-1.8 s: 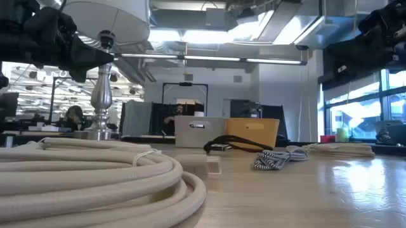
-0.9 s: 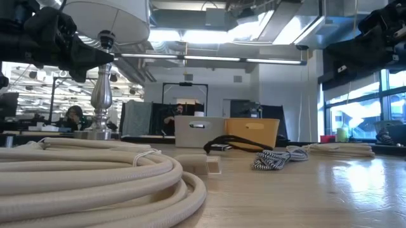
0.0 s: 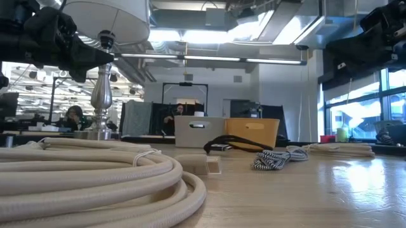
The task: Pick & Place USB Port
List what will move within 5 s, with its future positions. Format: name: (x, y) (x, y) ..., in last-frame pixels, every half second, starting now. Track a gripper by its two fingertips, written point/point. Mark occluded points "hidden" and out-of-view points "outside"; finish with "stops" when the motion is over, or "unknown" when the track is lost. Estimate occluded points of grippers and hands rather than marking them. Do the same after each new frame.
beige coiled cable: (338, 150) (338, 150) (338, 150) (338, 150) (338, 150) (338, 150) (338, 150) (338, 150) (338, 148) (318, 120) (286, 76)
robot's left gripper: (113, 59)/(113, 59) (114, 45)/(114, 44) (111, 28)/(111, 27) (117, 41)/(117, 41) (122, 82)/(122, 82) (124, 92)/(124, 92) stops
robot's right gripper: (327, 45)/(325, 47) outside (323, 3)/(323, 6) (307, 4)/(307, 6) (321, 83)/(322, 83) (339, 131)/(341, 130) (328, 141)/(339, 138) (333, 142)/(342, 138) (343, 155)/(350, 152) (351, 137)/(352, 137) (308, 72)/(309, 72)

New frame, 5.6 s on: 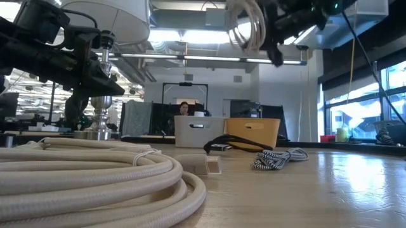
beige coiled cable: (246, 24) (248, 72) (247, 105) (240, 98) (235, 87) (232, 74) (229, 61) (233, 83) (237, 97) (240, 91) (243, 90)
robot's left gripper: (124, 92)/(124, 92) (124, 93)/(124, 93) (124, 93)/(124, 93) (124, 93)/(124, 93) (124, 94)/(124, 94) (124, 94)/(124, 94) (124, 94)/(124, 94) (124, 95)/(124, 94) (127, 82)/(127, 82) stops
robot's right gripper: (242, 50)/(242, 51) (253, 103)/(253, 104) (250, 121)/(250, 122) (250, 121)/(250, 122) (240, 108)/(240, 109) (235, 107)/(236, 108) (228, 76)/(228, 76) (242, 93)/(243, 93) (241, 96)/(242, 96) (252, 77)/(252, 78) (244, 110)/(245, 111)

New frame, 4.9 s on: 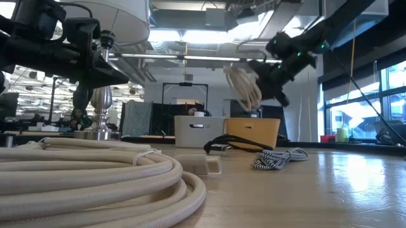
beige coiled cable: (243, 87) (241, 98) (240, 109) (238, 115) (237, 120) (237, 122) (238, 123) (243, 128) stops
robot's left gripper: (129, 80)/(129, 80) (129, 80)/(129, 80) (128, 83)/(128, 82) (128, 83)/(128, 82) (128, 82)/(128, 82) (128, 83)/(128, 82) (128, 83)/(128, 82) (128, 83)/(128, 83) (127, 84)/(127, 84) (124, 82)/(124, 82) (116, 60)/(116, 60)
robot's right gripper: (245, 103)/(246, 104) (241, 121)/(242, 121) (243, 123)/(244, 124) (243, 125)/(244, 126) (242, 136)/(242, 136) (238, 134)/(242, 137) (235, 127)/(244, 134) (242, 121)/(250, 125) (253, 52)/(255, 64) (239, 2)/(241, 22) (159, 53)/(167, 70)

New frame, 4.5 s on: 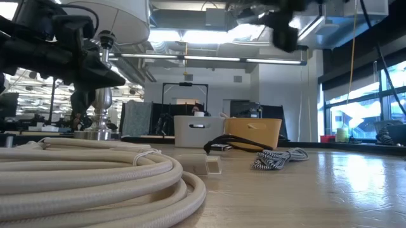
beige coiled cable: (88, 148) (88, 148) (87, 147) (86, 146) (90, 145) (149, 105) (231, 94) (257, 103) (250, 100) (246, 104) (245, 115)
beige coiled cable: (95, 187) (95, 187) (95, 187) (95, 187) (105, 189) (112, 190) stops
robot's left gripper: (124, 82)/(124, 82) (116, 60)/(116, 60) (112, 35)/(112, 35) (113, 36)/(113, 35) (113, 41)/(113, 41) (112, 46)/(112, 45) (111, 49)/(111, 49) (114, 52)/(114, 52) (118, 57)/(118, 56) stops
robot's right gripper: (239, 2)/(241, 22) (159, 53)/(167, 70) (131, 98)/(141, 106) (138, 135)/(147, 140) (141, 152)/(146, 153) (172, 95)/(173, 96) (254, 71)/(255, 71) (267, 55)/(267, 55) (265, 83)/(265, 84) (260, 108)/(260, 108) (265, 117)/(265, 118)

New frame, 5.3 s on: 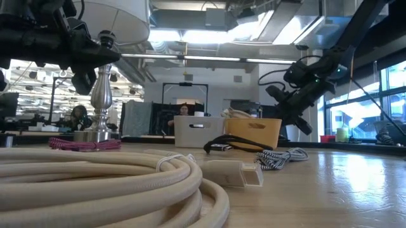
beige coiled cable: (112, 190) (112, 190) (112, 190) (112, 190) (112, 190) (112, 190) (112, 190) (112, 190) (112, 190) (115, 191) (131, 181)
robot's left gripper: (119, 57)/(119, 57) (120, 58)/(120, 58) (119, 58)/(119, 58) (119, 57)/(119, 57) (118, 56)/(118, 56) (68, 14)/(68, 13) outside outside (108, 113)/(110, 94) (99, 138)/(96, 122) (83, 186)/(79, 177)
robot's right gripper: (266, 129)/(266, 129) (263, 130)/(264, 131) (257, 120)/(266, 128) (263, 73)/(268, 83) outside/(268, 19) (234, 4)/(238, 28) (279, 18)/(280, 37) (295, 14)/(293, 31) (299, 17)/(296, 34) stops

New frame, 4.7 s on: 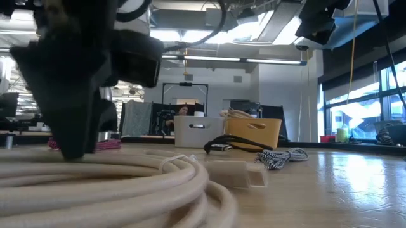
beige coiled cable: (117, 192) (141, 173) (185, 62) (221, 12) (237, 12) (239, 11) (242, 7) (242, 7) (241, 7) (246, 14) (260, 30)
robot's left gripper: (76, 175)/(67, 161) (89, 178)/(88, 176) (143, 22)/(143, 22) outside outside outside outside outside outside outside outside
robot's right gripper: (301, 18)/(296, 34) (300, 19)/(296, 35) (299, 18)/(295, 35) outside/(278, 0) outside outside outside outside outside outside outside

